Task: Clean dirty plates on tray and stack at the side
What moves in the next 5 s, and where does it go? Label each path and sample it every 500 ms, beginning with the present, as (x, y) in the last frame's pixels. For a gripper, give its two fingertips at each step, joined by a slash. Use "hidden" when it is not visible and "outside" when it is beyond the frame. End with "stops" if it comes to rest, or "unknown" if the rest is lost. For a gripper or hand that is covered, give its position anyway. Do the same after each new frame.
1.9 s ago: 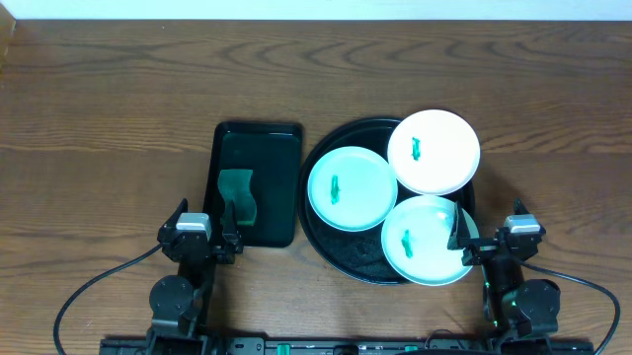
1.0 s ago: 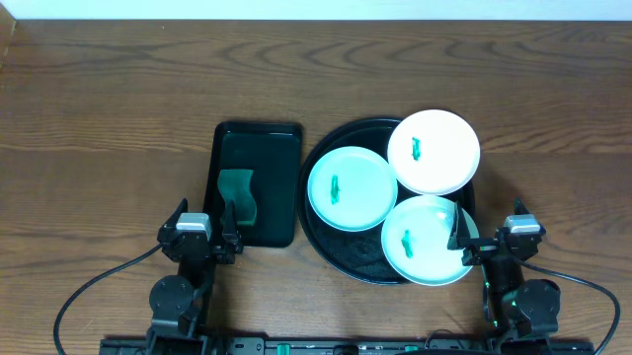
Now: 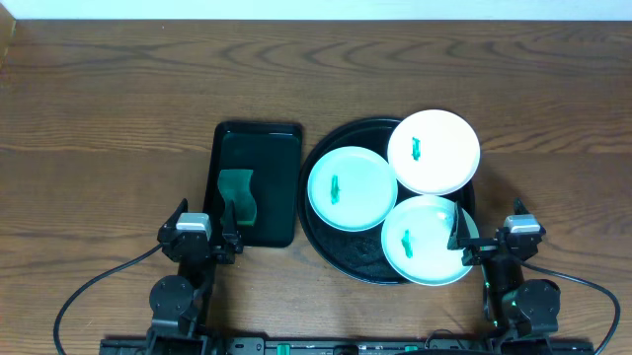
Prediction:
robot's left gripper: (187, 202)/(229, 203) (187, 202)/(229, 203) (187, 202)/(229, 203) (187, 202)/(229, 203) (187, 202)/(229, 203) (187, 202)/(229, 203) (193, 201)/(235, 204) (189, 201)/(233, 206) (149, 180)/(204, 184) (171, 169)/(224, 170) (207, 163)/(211, 163)
robot's right gripper: (458, 204)/(512, 201) (458, 204)/(512, 201) (458, 204)/(512, 201) (458, 204)/(512, 201) (458, 204)/(512, 201) (458, 204)/(512, 201) (456, 204)/(509, 201) (455, 210)/(510, 202) (472, 205)/(534, 193) (465, 196)/(525, 187) (470, 183)/(484, 182)

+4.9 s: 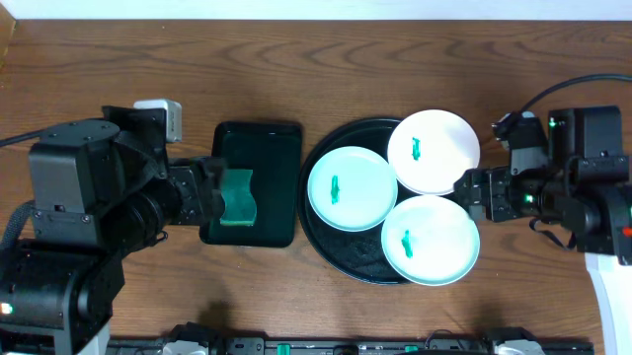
robot's left gripper: (197, 163)/(219, 163) (210, 161)/(212, 161) (206, 168)/(213, 167) (213, 175)/(220, 174) (217, 186)/(224, 184) (213, 181)/(225, 178) (192, 156)/(238, 148) (196, 169)/(236, 161) (197, 172)/(235, 165) stops
robot's right gripper: (459, 187)/(499, 182) (464, 146)/(464, 146) (444, 169)/(469, 171) (440, 168)/(471, 169) (442, 171)/(468, 174) (404, 165)/(429, 166) (391, 155)/(423, 156) (395, 175)/(408, 176) (393, 185)/(405, 186) stops

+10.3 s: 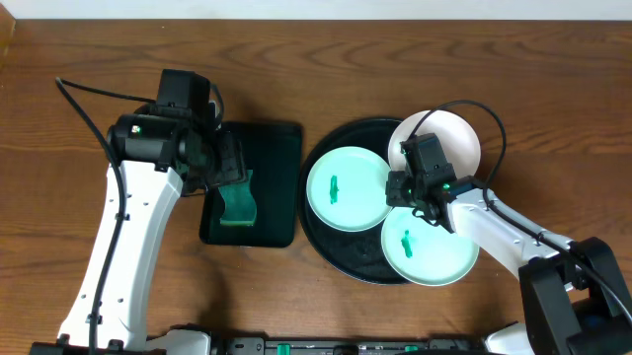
green sponge: (237, 197) (237, 197) (237, 197) (237, 197) (237, 197) (237, 197) (237, 197) (237, 197) (238, 197) (235, 183) (235, 173)
robot's left gripper: (205, 176)/(240, 169) (205, 176)/(240, 169) (209, 175)/(237, 170) (218, 167)/(236, 164) (218, 183)/(242, 177) (222, 190)/(245, 184) (224, 200)/(247, 195) (229, 202)/(249, 197) (238, 199)/(240, 198) (233, 183)/(236, 182) (235, 167)/(238, 167)

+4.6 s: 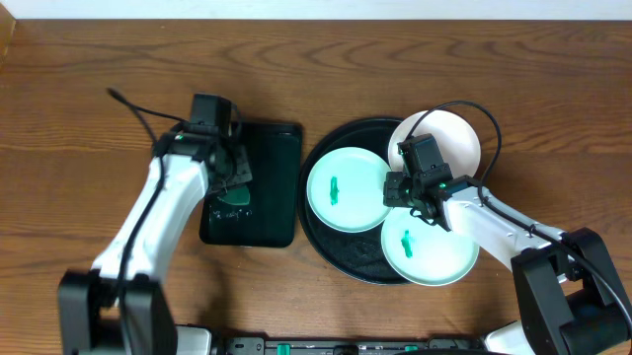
green sponge: (234, 178) (235, 171) (235, 170) (233, 170) (233, 169) (235, 168) (240, 172) (255, 178) (273, 174) (292, 169) (311, 168)
robot's left gripper: (231, 175)/(234, 174) (235, 167)/(238, 167) (235, 167)/(238, 167) (233, 167)/(236, 167) (229, 166)/(232, 165) (229, 163)/(232, 162) (233, 166)/(236, 165) (252, 172)/(255, 172) (238, 157)/(241, 157) (265, 149)/(268, 149) (315, 162)/(318, 162)

